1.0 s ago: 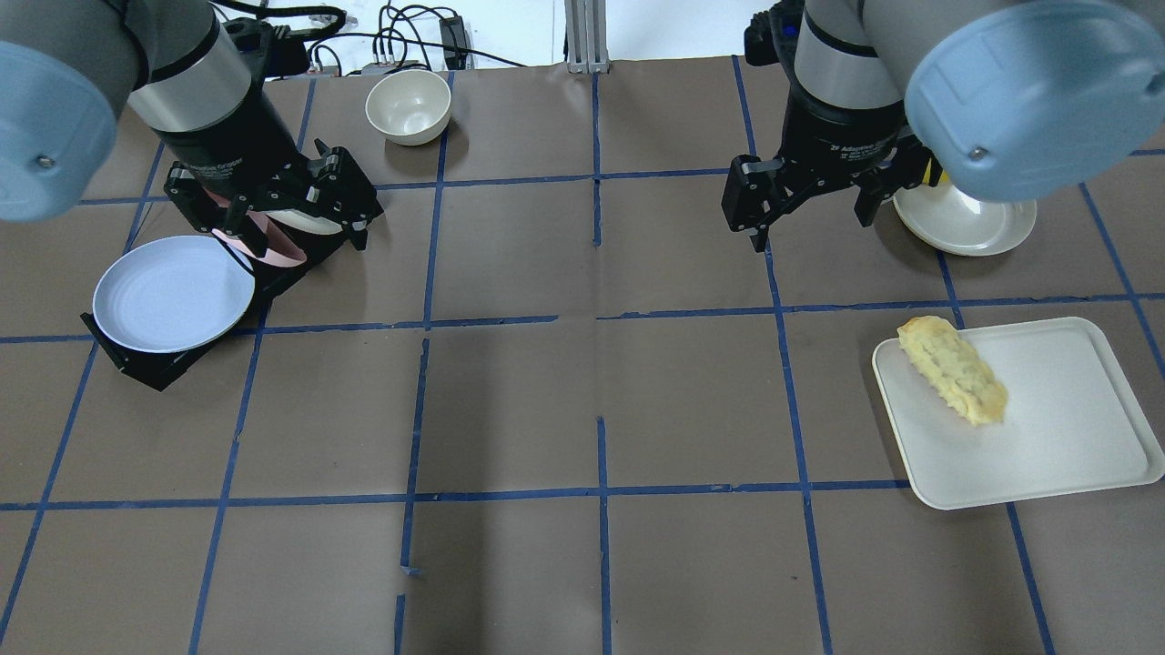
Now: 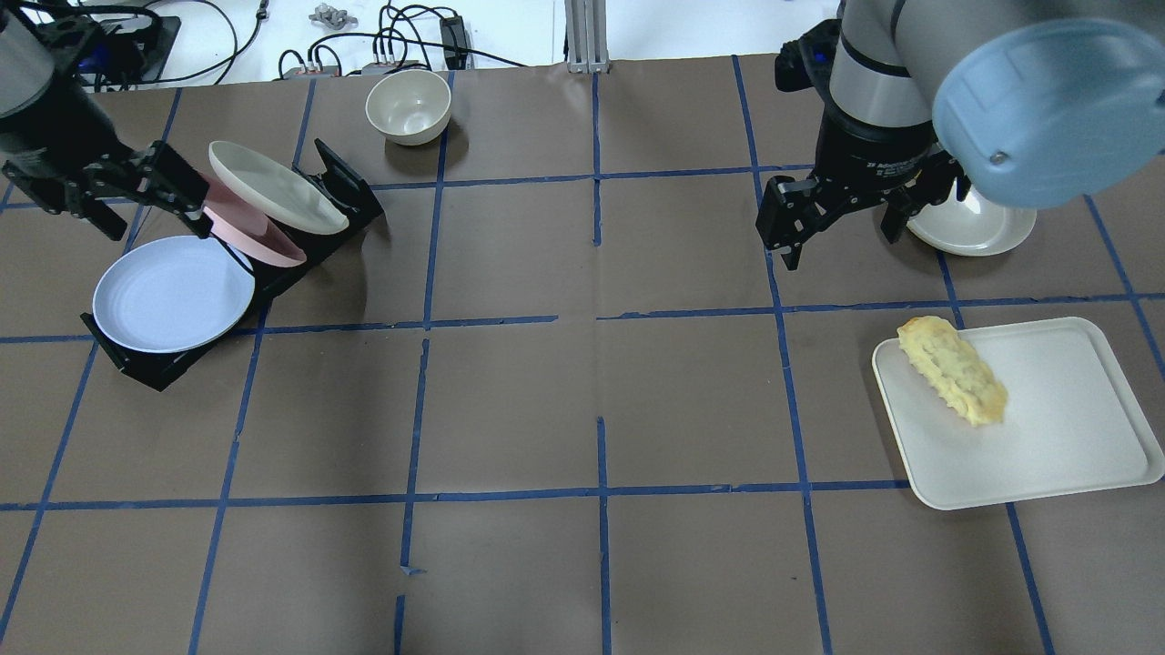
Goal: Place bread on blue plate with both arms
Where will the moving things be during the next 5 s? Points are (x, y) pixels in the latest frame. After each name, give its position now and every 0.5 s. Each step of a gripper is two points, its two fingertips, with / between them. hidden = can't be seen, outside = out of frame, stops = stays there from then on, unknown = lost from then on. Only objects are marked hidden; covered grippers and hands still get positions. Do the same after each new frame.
blue plate: (173, 293) (173, 293) (173, 293) (174, 295) (174, 297) (168, 304) (152, 318) (161, 332) (319, 349) (474, 328) (558, 316)
long yellow bread: (952, 369) (952, 369) (952, 369) (959, 360) (966, 351) (956, 333) (921, 305) (886, 281) (845, 289) (843, 296) (817, 300)
robot's left gripper: (127, 234)/(207, 232) (40, 256)/(103, 261) (54, 262)/(107, 267) (95, 274)/(137, 274) (125, 287)/(148, 286) (126, 278)/(130, 278) (100, 277)/(105, 277) (90, 310)/(94, 310) (252, 331)/(257, 330) (414, 319)/(420, 318) (509, 303)/(514, 302)
robot's right gripper: (794, 260)/(886, 237) (916, 297)/(993, 276) (923, 352)/(985, 332) (908, 373)/(963, 355) (933, 368)/(949, 363) (991, 314)/(999, 312) (974, 281)/(984, 279) (868, 260)/(879, 259) (832, 266)/(843, 264) (830, 270)/(841, 268) (808, 280)/(819, 278)

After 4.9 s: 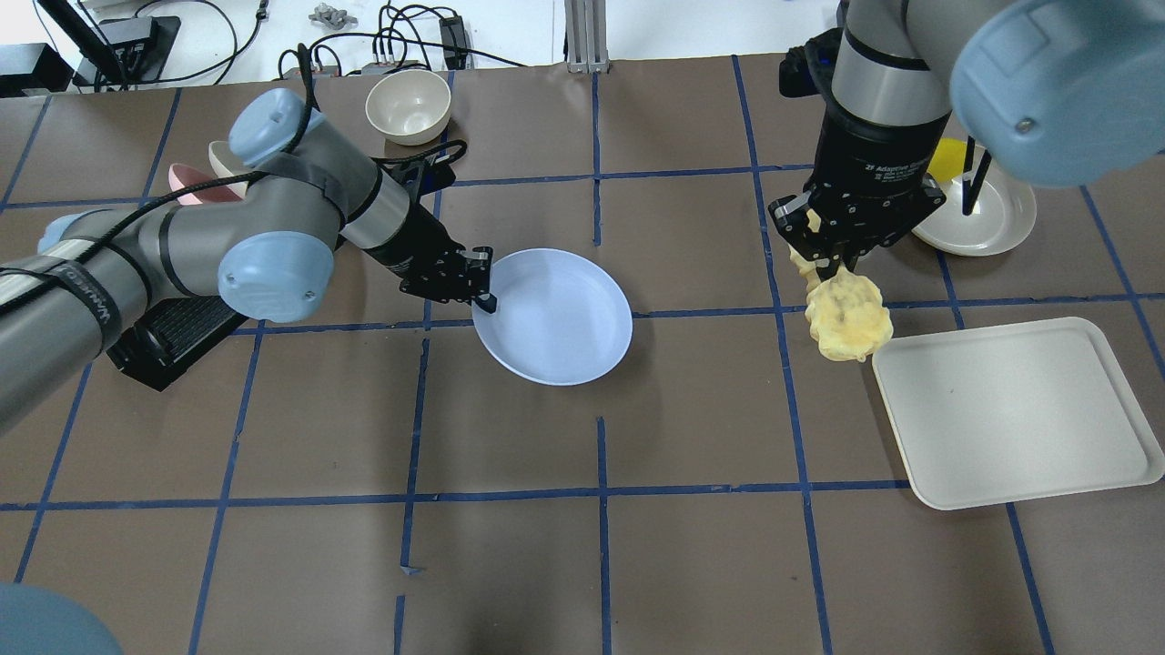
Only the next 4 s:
blue plate: (552, 317) (573, 316) (594, 315) (606, 315) stops
long yellow bread: (839, 300) (761, 298) (682, 296) (624, 295) (601, 288) (590, 282) stops
robot's left gripper: (487, 307)/(492, 306) (532, 297)/(538, 295) (471, 256)/(510, 244) (348, 259)/(417, 243) (259, 242)/(347, 233) (240, 240)/(332, 232) (244, 246)/(337, 239) (250, 248)/(342, 243) (235, 235)/(330, 231)
robot's right gripper: (824, 277)/(835, 275) (704, 274)/(713, 272) (646, 272)/(654, 269) (611, 271)/(619, 269) (593, 271)/(619, 262) (588, 242)/(652, 221) (737, 206)/(819, 188) (837, 230)/(930, 221) (716, 233)/(796, 220)

